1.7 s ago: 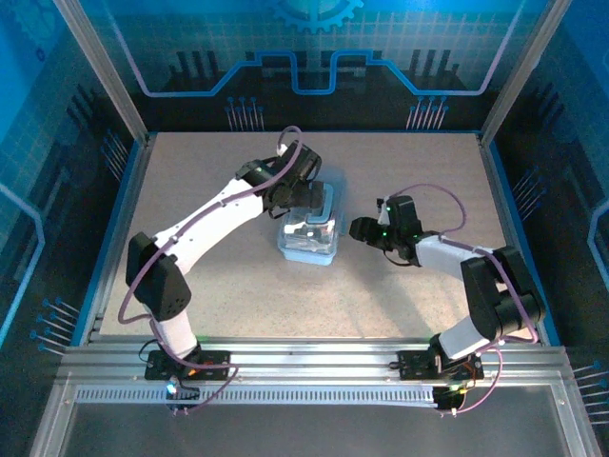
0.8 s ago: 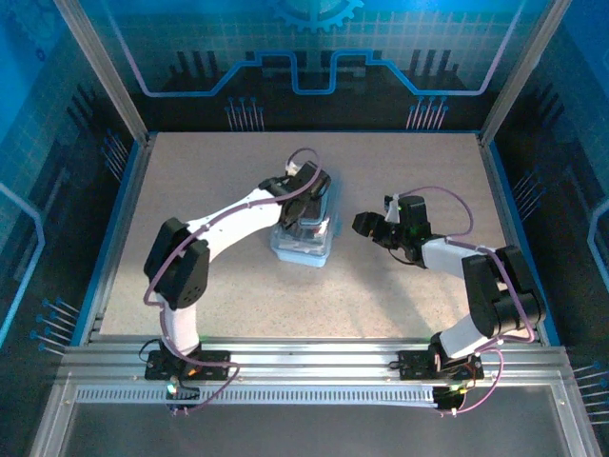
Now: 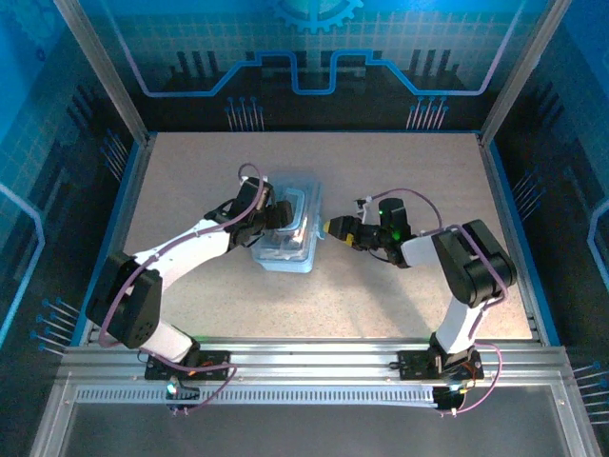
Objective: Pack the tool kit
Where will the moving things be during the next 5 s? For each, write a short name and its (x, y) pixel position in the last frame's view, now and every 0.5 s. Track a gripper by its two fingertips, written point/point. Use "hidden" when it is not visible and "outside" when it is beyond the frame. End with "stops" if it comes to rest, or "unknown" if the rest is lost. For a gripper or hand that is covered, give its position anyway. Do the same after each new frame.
robot's left gripper: (259, 214)/(284, 211) (260, 213)/(285, 211) (259, 213)/(284, 211) (259, 213)/(283, 211) (258, 213)/(282, 211) (257, 214)/(281, 211) (257, 214)/(280, 212) (260, 215)/(284, 213) (265, 215)/(290, 215) (267, 214)/(292, 214) (272, 212)/(296, 212)
robot's right gripper: (325, 228)/(335, 235) (317, 227)/(324, 235) (318, 227)/(327, 235) (318, 226)/(325, 236) (317, 222)/(321, 232) (324, 221)/(326, 231) (328, 221)/(329, 225) stops

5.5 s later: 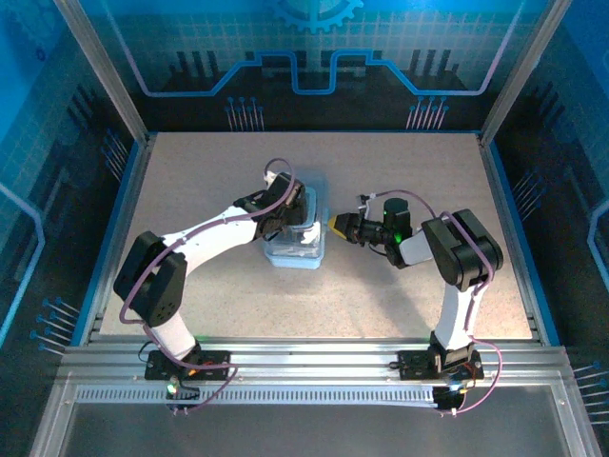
clear blue plastic toolbox: (296, 219) (299, 219) (303, 220) (304, 220) (307, 219) (310, 219) (321, 221) stops
robot's left gripper: (273, 212)/(298, 212) (275, 211)/(300, 211) (279, 212)/(304, 212) (281, 213)/(306, 213) (285, 213)/(310, 213) (287, 212)/(313, 212) (297, 215)/(327, 214) (278, 212)/(315, 213) (213, 240)/(249, 235) (207, 239)/(243, 244) (200, 230)/(235, 236)
robot's right gripper: (329, 223)/(330, 226) (335, 223)/(337, 225) (340, 225)/(341, 227) (338, 228)/(340, 231) (337, 228)/(340, 231) (340, 226)/(343, 230) (365, 220)/(371, 224) (375, 221)/(384, 226) (373, 213)/(399, 219) (381, 214)/(413, 218) (372, 220)/(407, 213)

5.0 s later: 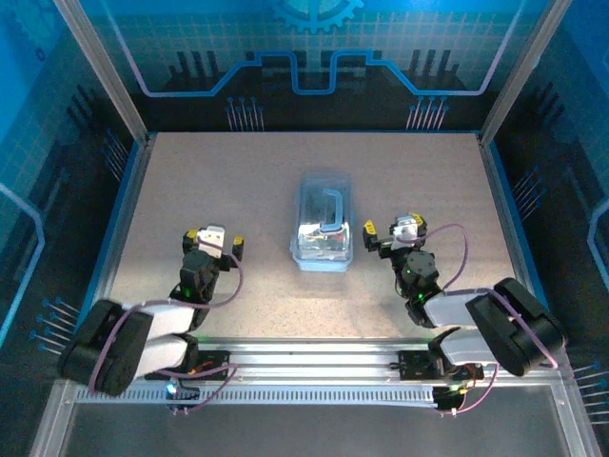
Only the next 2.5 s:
robot's left gripper: (200, 230)/(234, 236) (197, 214)/(230, 214) stops
robot's right gripper: (372, 220)/(407, 214) (370, 222)/(406, 210) (387, 229)/(422, 216) (384, 229)/(416, 219) (391, 211)/(422, 204) (389, 214)/(419, 207)

